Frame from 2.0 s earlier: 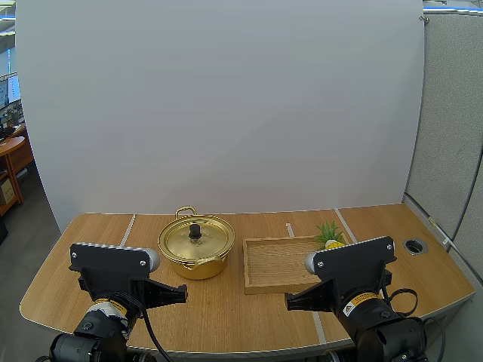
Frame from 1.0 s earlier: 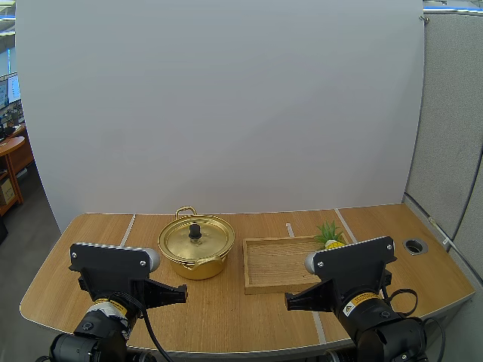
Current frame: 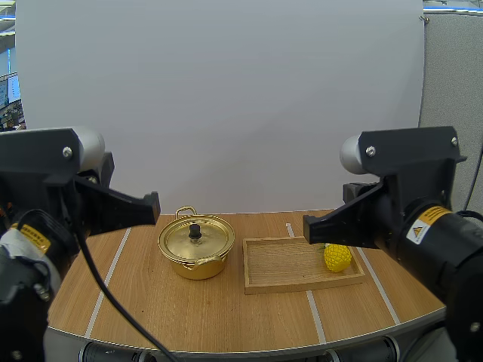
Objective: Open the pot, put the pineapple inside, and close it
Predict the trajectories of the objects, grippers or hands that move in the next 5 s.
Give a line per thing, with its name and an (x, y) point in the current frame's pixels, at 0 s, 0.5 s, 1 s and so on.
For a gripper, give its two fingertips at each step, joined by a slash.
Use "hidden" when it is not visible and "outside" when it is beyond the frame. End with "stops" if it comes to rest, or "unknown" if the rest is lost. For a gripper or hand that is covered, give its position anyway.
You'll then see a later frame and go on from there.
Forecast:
robot's left gripper: (111, 158)/(111, 158) (116, 205)/(116, 205) (136, 204)/(136, 204) (153, 209)/(153, 209) (144, 204)/(169, 209) (149, 198)/(183, 214) (176, 190)/(202, 208) (184, 199)/(206, 214) (196, 210)/(216, 225) (193, 211)/(213, 226) (193, 215)/(213, 230)
robot's right gripper: (352, 190)/(352, 190) (360, 211)/(360, 211) (344, 215)/(344, 215) (327, 235)/(327, 235) (318, 239)/(342, 235) (315, 241)/(356, 233) stops

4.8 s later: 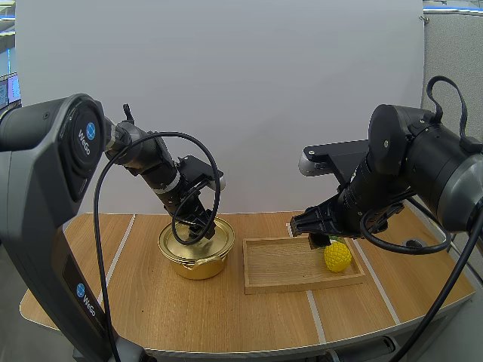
gold pot lid with black knob: (196, 238) (196, 238) (197, 238) (192, 201) (169, 82) (151, 23) (142, 0) stops
robot's left gripper: (193, 215)/(213, 230) (193, 217)/(214, 231) (199, 222)/(207, 227) (194, 190)/(202, 196) (164, 46)/(175, 54) outside outside stops
robot's right gripper: (314, 239)/(356, 231) (314, 239)/(356, 231) (314, 239)/(356, 231) (314, 239)/(356, 231) (314, 238)/(355, 230) (323, 223)/(364, 216) (324, 226)/(362, 220) (335, 240)/(368, 234) (332, 239)/(365, 232) (329, 251)/(360, 245) (327, 259)/(357, 253)

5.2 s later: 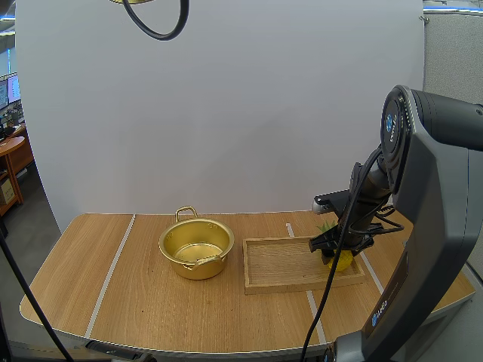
yellow toy pineapple: (336, 249) (335, 249) (300, 207) (267, 198) (235, 212) (202, 225) (192, 235) (197, 241) (199, 245) stops
robot's right gripper: (327, 259)/(356, 252) (327, 258)/(353, 253) (312, 223)/(340, 216) (228, 202)/(256, 189) (185, 227)/(211, 213) (181, 232)/(205, 219) (187, 250)/(209, 236) (191, 257)/(213, 242) (191, 259)/(215, 243) (188, 217)/(216, 200) (202, 177)/(239, 159)

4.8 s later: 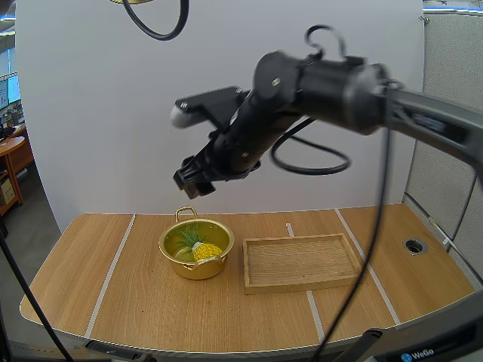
gold pot lid with black knob: (140, 0) (140, 0) (140, 0) (140, 0) (140, 0) (140, 0) (147, 0) (149, 49) (167, 173) (176, 193) (186, 214)
robot's left gripper: outside outside outside outside outside outside outside outside/(156, 7) (164, 118)/(175, 125) (186, 181)/(196, 186) (190, 198)/(199, 202)
robot's right gripper: (192, 188)/(225, 172) (233, 184)/(273, 164) (270, 240)/(311, 216) (272, 269)/(312, 243) (297, 257)/(298, 256) (298, 256)/(298, 256) stops

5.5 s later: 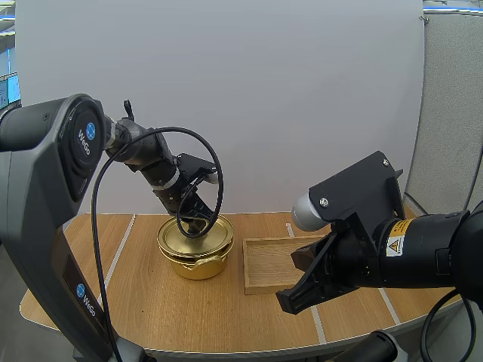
robot's left gripper: (196, 217)/(204, 222) (196, 223)/(205, 227) (191, 218)/(213, 230) (186, 154)/(214, 170) (163, 101)/(202, 129) (144, 124)/(193, 159) (174, 224)/(176, 225) (160, 230)/(160, 230) (121, 197)/(121, 197) (129, 191)/(129, 191) (146, 239)/(146, 239)
robot's right gripper: (301, 255)/(301, 255) (301, 255)/(301, 255) (301, 255)/(301, 255) (305, 253)/(305, 253) (309, 252)/(309, 252) (310, 252)/(310, 252) (313, 251)/(313, 251) (324, 230)/(324, 230) (341, 201)/(341, 201) (324, 230)/(324, 230) (318, 263)/(318, 263)

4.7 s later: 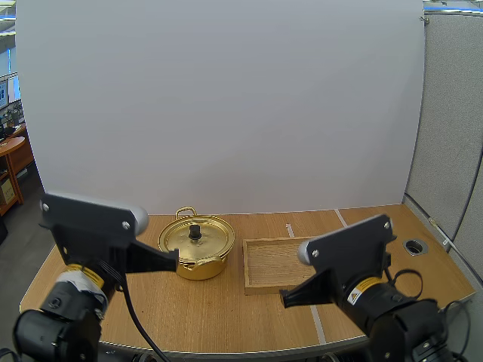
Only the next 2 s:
robot's left gripper: (137, 210)/(137, 210) (148, 242)/(148, 242) (150, 259)/(150, 259) stops
robot's right gripper: (320, 258)/(320, 258) (317, 273)/(317, 273) (321, 274)/(321, 274) stops

